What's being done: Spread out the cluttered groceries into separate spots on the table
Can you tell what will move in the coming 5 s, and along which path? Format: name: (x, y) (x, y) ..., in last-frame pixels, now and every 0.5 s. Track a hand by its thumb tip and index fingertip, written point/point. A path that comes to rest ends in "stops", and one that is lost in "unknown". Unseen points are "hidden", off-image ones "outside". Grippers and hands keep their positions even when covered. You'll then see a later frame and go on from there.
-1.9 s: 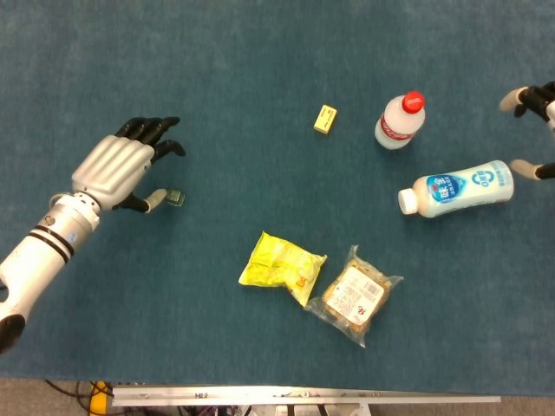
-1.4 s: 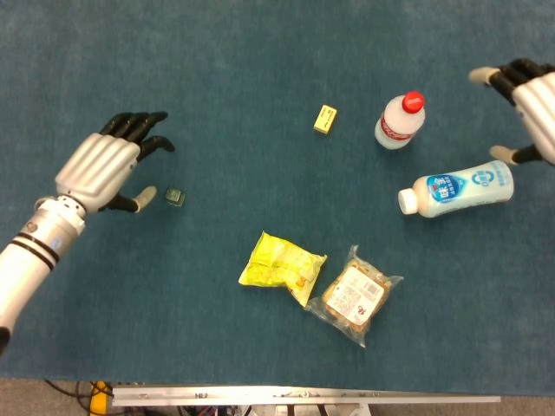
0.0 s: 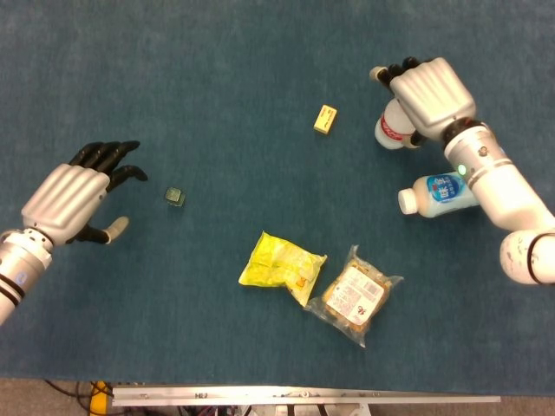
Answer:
red-capped Coca-Cola bottle: (400, 120) (400, 123) (394, 137) (392, 156) (401, 168) (433, 156) (452, 152) (458, 151) stops
left robot hand: (127, 219)/(147, 179) (128, 220)/(147, 180) (125, 220)/(144, 180) (125, 223)/(144, 183) (127, 227)/(147, 188) (133, 231)/(152, 192) (135, 229)/(155, 190) (142, 210)/(162, 171) (139, 195)/(158, 156) (124, 201)/(143, 161) (109, 213)/(129, 172)
right robot hand: (405, 141)/(372, 76) (402, 147)/(384, 101) (396, 161)/(381, 120) (396, 177)/(380, 138) (406, 187)/(390, 150) (437, 176)/(420, 131) (456, 170)/(432, 101) (466, 159)/(440, 71) (457, 137)/(433, 44) (415, 128)/(388, 46) (366, 129)/(333, 66)

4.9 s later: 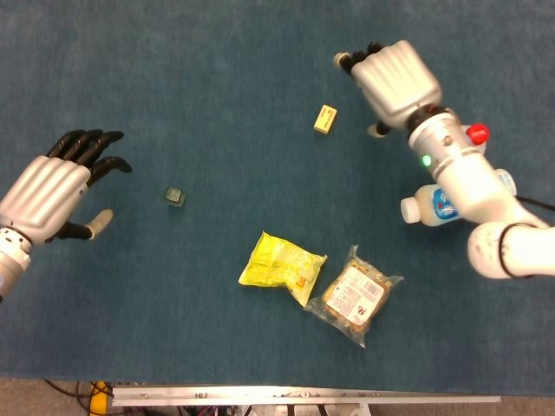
left robot hand: (110, 211)/(130, 171) (106, 219)/(126, 179) (91, 222)/(109, 181) (82, 222)/(99, 180) (79, 221)/(95, 180) (75, 221)/(90, 179) (69, 220)/(83, 178) (64, 219)/(79, 176) (65, 220)/(79, 177) (67, 220)/(82, 178) (70, 220)/(84, 178)
right robot hand: (370, 131)/(336, 62) (351, 124)/(322, 78) (333, 128)/(306, 89) (327, 127)/(301, 89) (332, 125)/(308, 90) (331, 125)/(310, 93) (327, 125)/(309, 94) (324, 129)/(308, 103) (327, 131)/(312, 111) (327, 135)/(312, 117) (317, 147)/(302, 129)

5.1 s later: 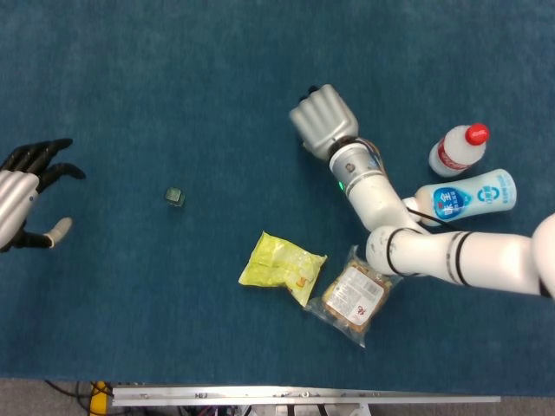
small yellow eraser: hidden (278, 168) (270, 185) (274, 192) (274, 192) (274, 192) (274, 192) (274, 192) (274, 192) (273, 194) (268, 197)
left robot hand: (70, 220)/(84, 178) (68, 224)/(83, 180) (63, 227)/(77, 182) (87, 226)/(103, 186) (139, 225)/(159, 196) (197, 217)/(221, 193) (235, 210)/(262, 187) (253, 207)/(281, 187) (258, 208)/(284, 188) (259, 207)/(283, 189) (261, 207)/(279, 191)
right robot hand: (316, 149)/(301, 131) (288, 178)/(271, 159) (280, 191)/(244, 149) (325, 167)/(278, 99) (407, 120)/(374, 41) (487, 118)/(468, 27) (526, 128)/(514, 36) (540, 133)/(531, 39) (546, 132)/(541, 38) (550, 133)/(545, 39) (553, 134)/(550, 40)

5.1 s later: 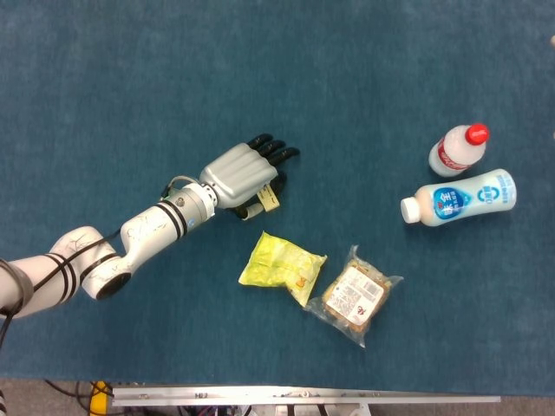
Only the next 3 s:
small yellow eraser: (267, 198) (245, 179) (190, 167) (176, 170) stops
left robot hand: (261, 207)/(277, 192) (239, 188)/(254, 174) (183, 177)/(198, 161) (160, 164)/(183, 131) (97, 137)/(109, 86) (19, 164)/(18, 106) outside
right robot hand: (553, 134)/(552, 40) (551, 137)/(549, 41) (543, 140)/(538, 46) outside outside outside outside

